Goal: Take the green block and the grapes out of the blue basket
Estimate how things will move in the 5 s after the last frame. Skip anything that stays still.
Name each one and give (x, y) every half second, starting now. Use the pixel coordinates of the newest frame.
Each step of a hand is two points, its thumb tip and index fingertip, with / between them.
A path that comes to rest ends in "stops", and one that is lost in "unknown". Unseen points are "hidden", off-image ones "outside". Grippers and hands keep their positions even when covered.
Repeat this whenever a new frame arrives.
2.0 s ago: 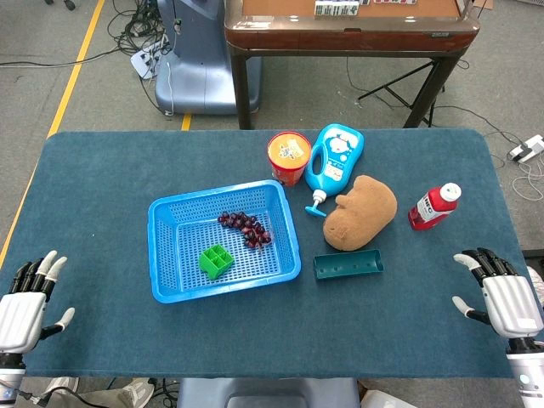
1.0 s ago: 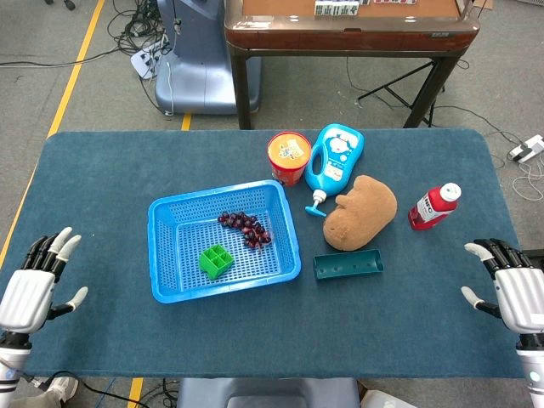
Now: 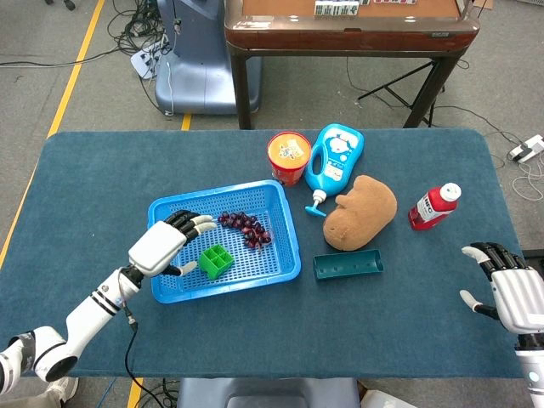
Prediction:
green block: (216, 261) (216, 261) (216, 261) (216, 261) (217, 262) (217, 261) (204, 243) (165, 227) (113, 235) (94, 263) (92, 263)
left robot hand: (196, 263)/(216, 225) (205, 263)/(230, 231) (203, 267)/(230, 238) (202, 271)/(226, 245) (205, 274)/(226, 250) (207, 272)/(225, 250) (197, 257)/(209, 233) (160, 244)/(170, 215) (112, 251)/(118, 220) (99, 256)/(107, 211) (93, 255)/(95, 206)
right robot hand: (462, 292)/(463, 249) (464, 292)/(466, 249) (462, 291)/(465, 248) (463, 291)/(465, 249) (465, 291)/(468, 249) (466, 292)/(469, 249) (465, 290)/(469, 248) (466, 288)/(470, 246) (469, 285)/(474, 243) (465, 283)/(468, 240) (423, 282)/(414, 240)

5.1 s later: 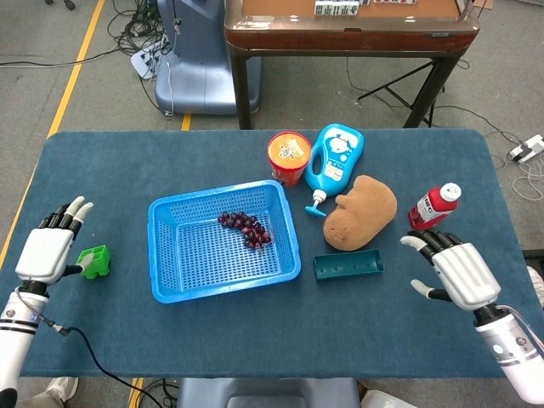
bunch of purple grapes: (246, 229) (246, 229) (246, 229) (246, 229) (245, 230) (239, 235) (233, 239) (235, 238) (235, 236) (236, 240) (236, 242)
left robot hand: (92, 255)/(92, 205) (74, 276)/(72, 224) (69, 285)/(65, 233) (66, 288)/(64, 236) (63, 291)/(60, 238) (62, 292)/(59, 239) (63, 291)/(60, 239) (65, 291)/(62, 239) (62, 291)/(59, 239) stops
right robot hand: (412, 282)/(401, 240) (346, 273)/(326, 234) (283, 255)/(261, 220) (250, 246)/(230, 214) (245, 248)/(226, 217) (237, 258)/(218, 227) (233, 262)/(211, 231) (243, 257)/(218, 226) (241, 247)/(213, 217) (237, 245)/(216, 224) (233, 246)/(214, 227)

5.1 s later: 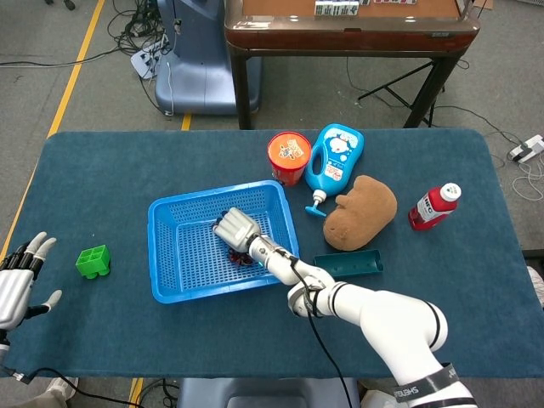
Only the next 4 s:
bunch of purple grapes: (236, 242) (235, 242) (230, 239) (226, 229) (226, 214) (266, 203) (313, 229) (321, 253) (321, 255)
left robot hand: (60, 292)/(55, 240) (60, 292)/(55, 239) (59, 291)/(53, 238) (57, 290)/(50, 238) (58, 288)/(51, 235) (64, 286)/(58, 233) (69, 287)/(64, 234) stops
right robot hand: (233, 247)/(214, 228) (230, 246)/(217, 232) (228, 245)/(215, 234) (226, 238)/(212, 225) (235, 227)/(219, 209) (282, 219)/(269, 200) (326, 233)/(308, 204) (346, 234)/(321, 190) (378, 234)/(361, 190)

